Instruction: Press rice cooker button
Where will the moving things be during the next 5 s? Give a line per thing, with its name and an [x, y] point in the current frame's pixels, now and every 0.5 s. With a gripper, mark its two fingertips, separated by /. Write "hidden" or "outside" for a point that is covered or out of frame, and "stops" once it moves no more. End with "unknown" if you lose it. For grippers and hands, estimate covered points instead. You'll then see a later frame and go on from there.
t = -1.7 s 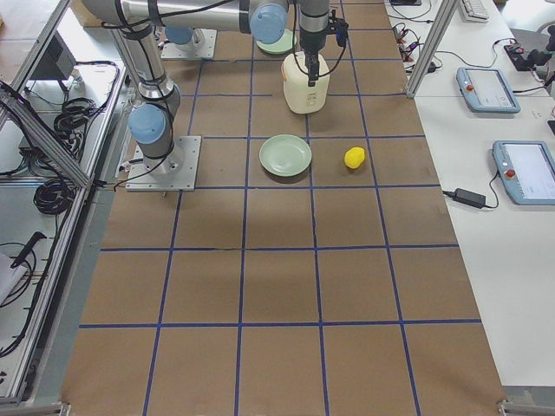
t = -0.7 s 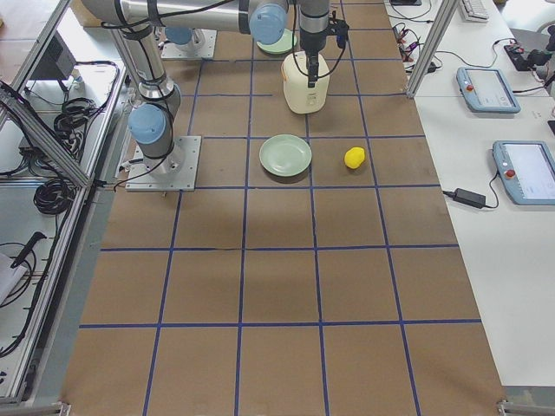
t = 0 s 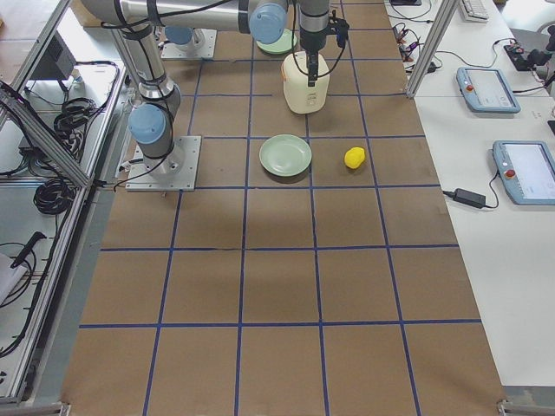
black robot gripper: [310, 87]/[312, 87] [311, 82]/[313, 82] [311, 76]/[314, 76] [310, 67]/[313, 67] [310, 64]/[313, 64] [311, 66]/[313, 66] [312, 68]/[315, 68] [317, 71]/[319, 71] stops

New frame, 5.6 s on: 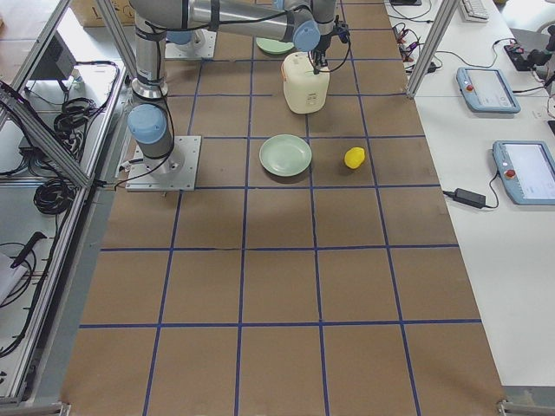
black robot gripper: [315, 74]/[317, 74] [314, 74]/[317, 74] [314, 73]/[317, 73] [314, 66]/[317, 66] [317, 64]/[320, 64] [322, 63]/[325, 63] [321, 68]/[324, 68] [319, 74]/[322, 74] [317, 76]/[320, 76] [316, 79]/[318, 79] [312, 81]/[315, 81]

